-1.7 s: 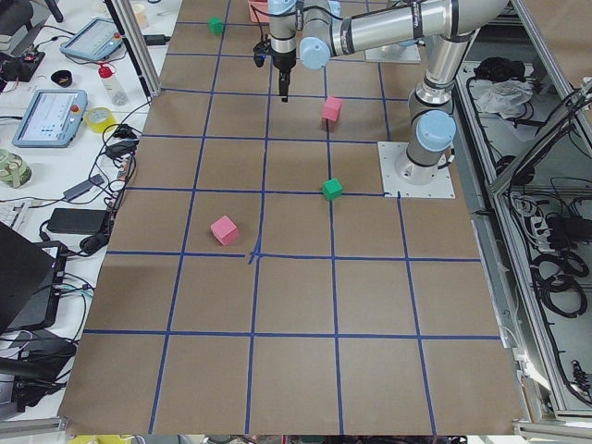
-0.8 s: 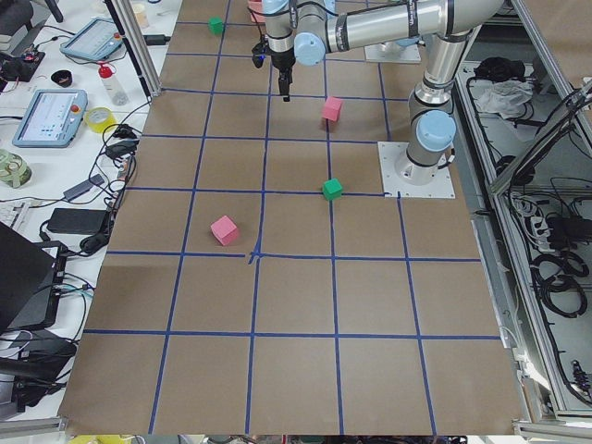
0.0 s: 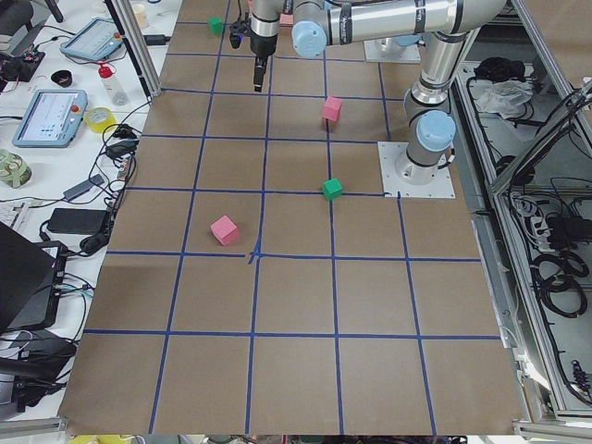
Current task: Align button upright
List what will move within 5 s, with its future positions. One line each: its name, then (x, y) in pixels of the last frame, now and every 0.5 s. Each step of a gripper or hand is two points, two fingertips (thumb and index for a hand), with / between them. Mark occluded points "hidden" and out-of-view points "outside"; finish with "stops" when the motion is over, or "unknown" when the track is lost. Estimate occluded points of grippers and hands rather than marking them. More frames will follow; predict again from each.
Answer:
robot's left gripper: (258, 92)/(261, 74) (266, 92)/(267, 74) (288, 93)/(285, 76) (295, 95)/(291, 79) (295, 97)/(291, 81) (292, 92)/(289, 75) (289, 89)/(288, 70) stops
robot's right gripper: outside outside outside outside outside outside outside outside outside (278, 1)/outside (281, 6)/outside

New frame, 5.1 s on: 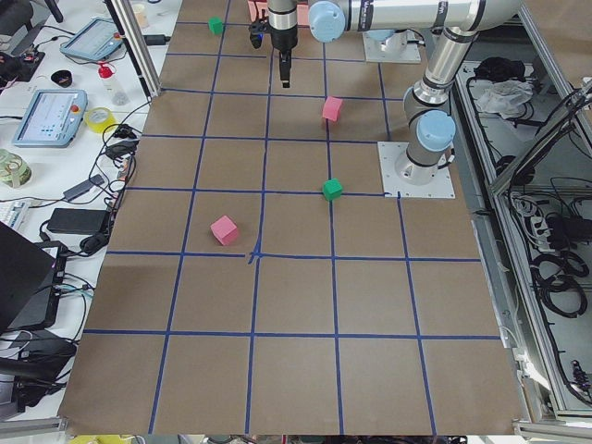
robot's right gripper: (281, 7)/outside (283, 9)/outside (285, 11)/(284, 2) (281, 11)/(281, 2) (281, 13)/(281, 3) (282, 12)/(282, 7) (282, 10)/(282, 6) outside outside (262, 2)/outside (259, 50)/(259, 44)

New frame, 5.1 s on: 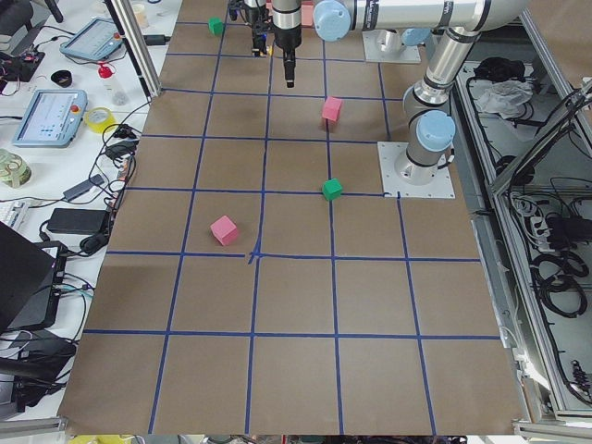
yellow-capped push button: (262, 51) (266, 67) (270, 83) (272, 92) stops
robot's left gripper: (291, 88)/(290, 69) (290, 87)/(290, 69) (290, 86)/(290, 68) (290, 86)/(290, 68) (293, 83)/(291, 63) (308, 86)/(305, 67) (320, 85)/(317, 66) (319, 93)/(317, 75) (315, 92)/(314, 74) (309, 97)/(310, 79) (306, 95)/(306, 79)
robot's right gripper: (259, 57)/(259, 52) (263, 82)/(263, 77) (266, 93)/(267, 87) (270, 98)/(270, 93) (270, 96)/(271, 86) (265, 43)/(266, 31) outside outside outside outside outside

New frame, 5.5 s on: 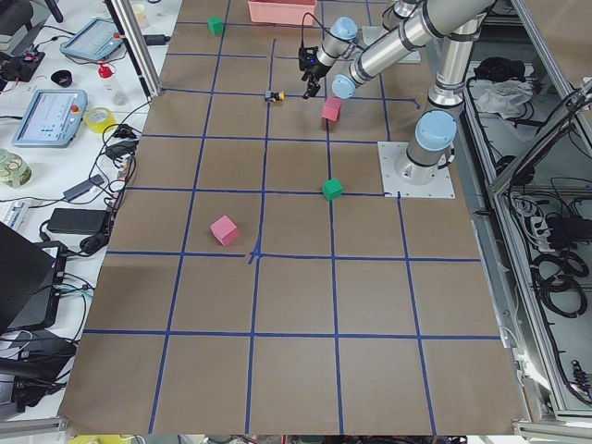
robot's left gripper: (304, 99)/(303, 82) (298, 99)/(294, 83) (295, 101)/(292, 86) (288, 101)/(286, 87) (286, 102)/(285, 88) (283, 101)/(283, 87) (283, 103)/(283, 91) (280, 99)/(281, 92) (281, 99)/(282, 93) (281, 90)/(282, 85) (286, 91)/(287, 85)

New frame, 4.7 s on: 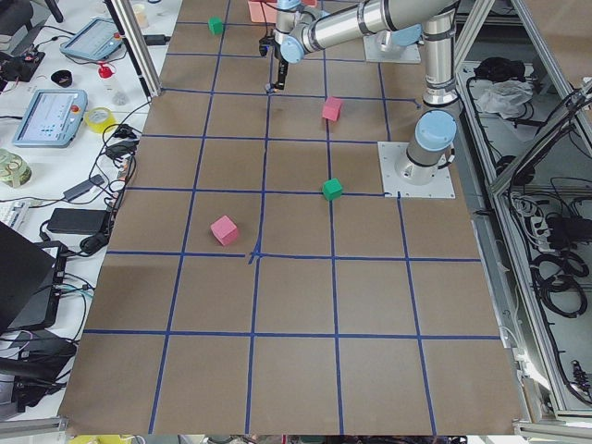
yellow-capped push button: (274, 87) (278, 84) (283, 81) (288, 78) (290, 80) hidden hidden hidden hidden hidden hidden
robot's left gripper: (282, 90)/(282, 85) (290, 91)/(290, 85) (293, 83)/(291, 76) (296, 74)/(293, 67) (298, 76)/(294, 69) (298, 77)/(294, 69) (297, 77)/(291, 69) (295, 80)/(289, 73) (293, 85)/(287, 78) stops

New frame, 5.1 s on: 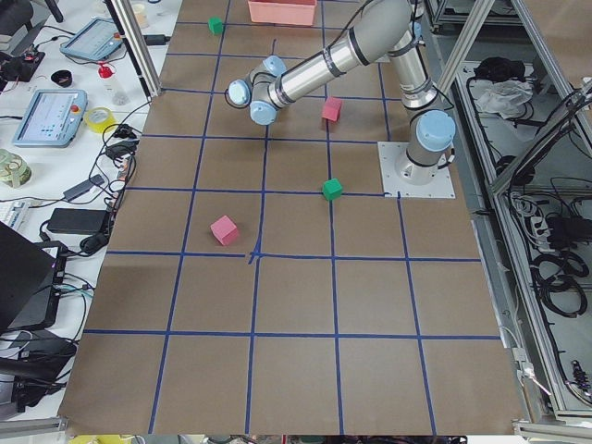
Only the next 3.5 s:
person's hand: outside outside outside outside outside (500, 240)/(497, 253) (563, 190)/(567, 197) (540, 123)/(545, 130)
robot's left gripper: (292, 87)/(286, 81) (293, 89)/(287, 82) (294, 90)/(288, 83) (297, 92)/(284, 78) (294, 90)/(281, 75) (278, 106)/(268, 90) (268, 113)/(260, 96) (262, 108)/(261, 90)

